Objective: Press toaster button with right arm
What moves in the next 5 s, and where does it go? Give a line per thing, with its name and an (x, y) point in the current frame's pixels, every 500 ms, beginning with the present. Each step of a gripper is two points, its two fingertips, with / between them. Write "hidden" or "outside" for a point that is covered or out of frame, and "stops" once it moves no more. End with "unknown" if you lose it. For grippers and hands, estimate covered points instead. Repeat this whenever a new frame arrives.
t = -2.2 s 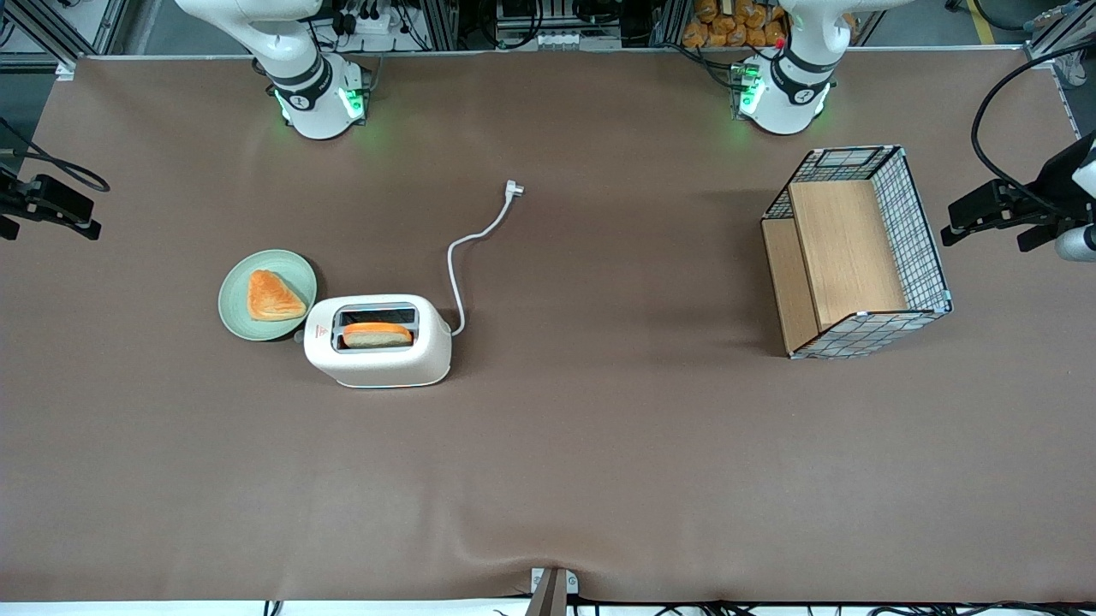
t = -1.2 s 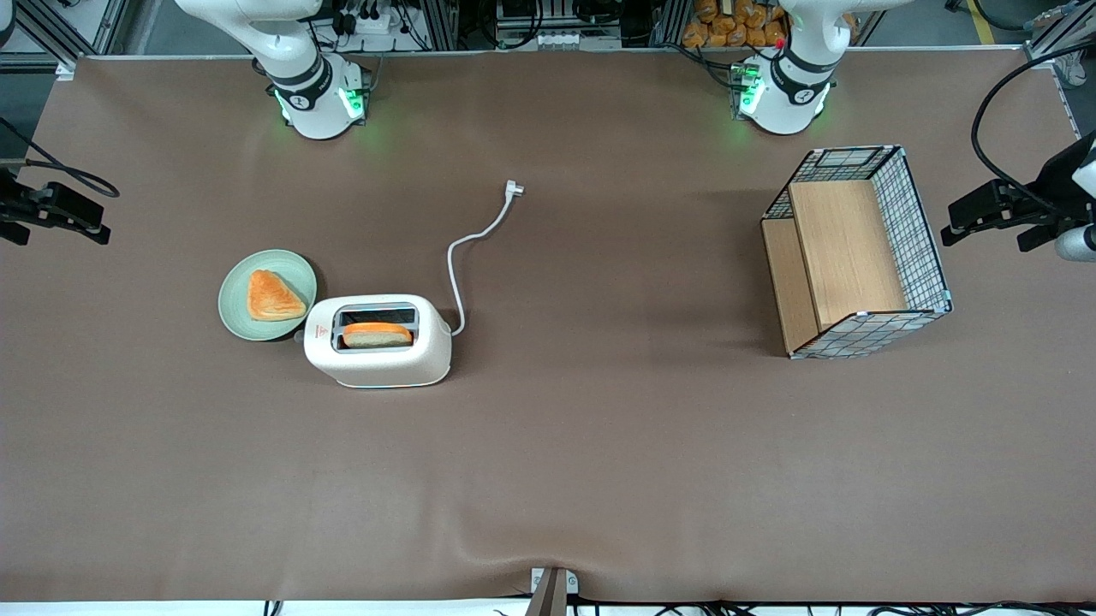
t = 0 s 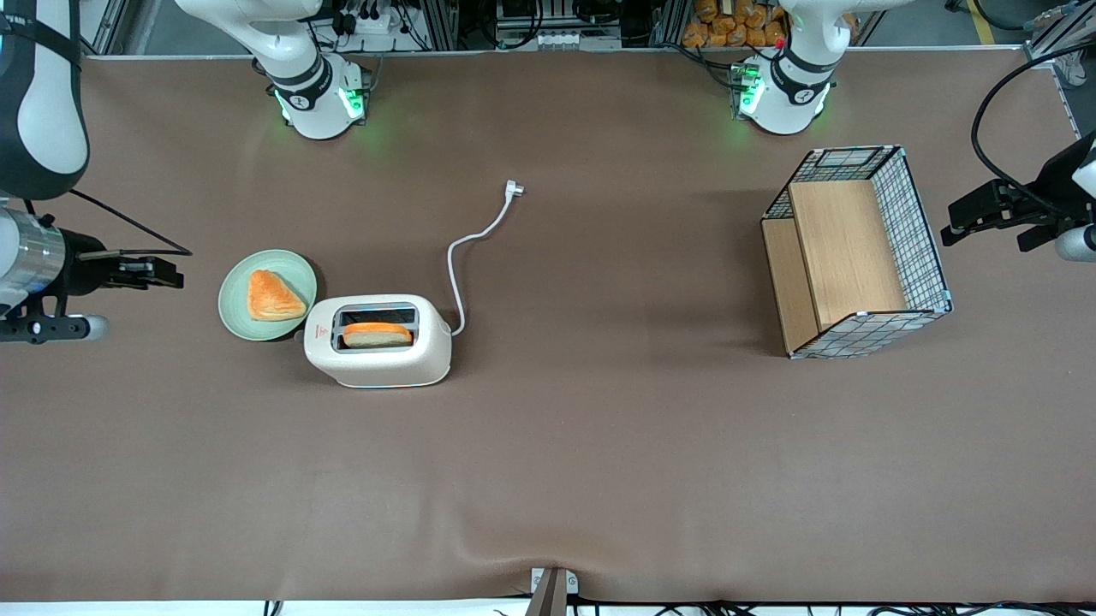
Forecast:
gripper: (150, 282)/(183, 281) (200, 301)/(200, 301) (249, 323)/(250, 323) (269, 331)/(269, 331) (281, 338)/(281, 338) (292, 340)/(292, 340) (298, 339)/(299, 339) stops

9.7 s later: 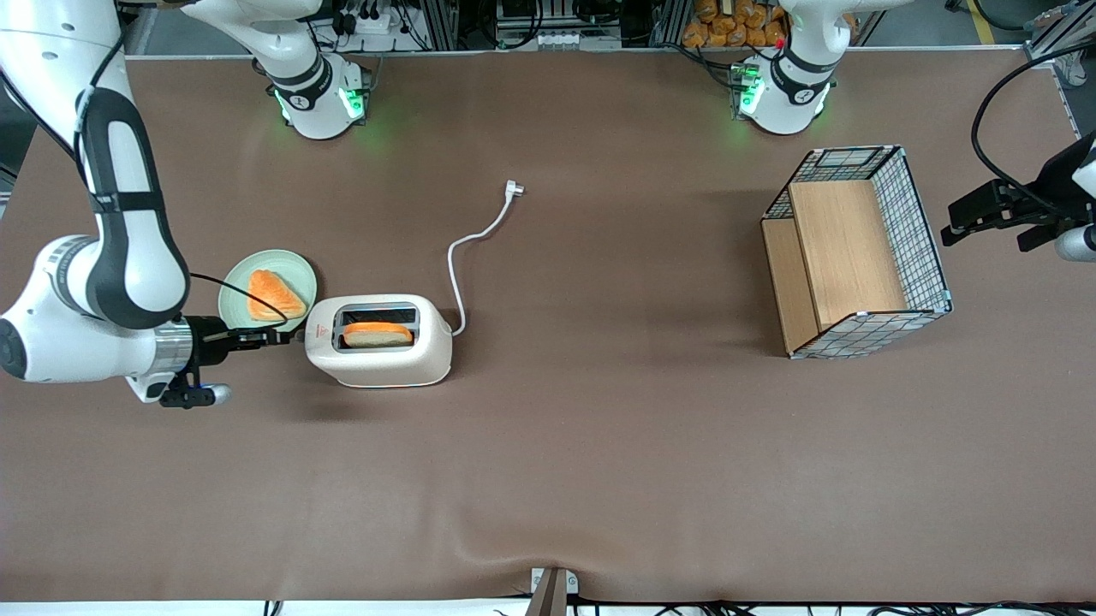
gripper: (288, 336)/(288, 336) (217, 336)/(243, 333) (92, 310)/(151, 302) (6, 266)/(77, 261) (20, 239)/(89, 235) stops

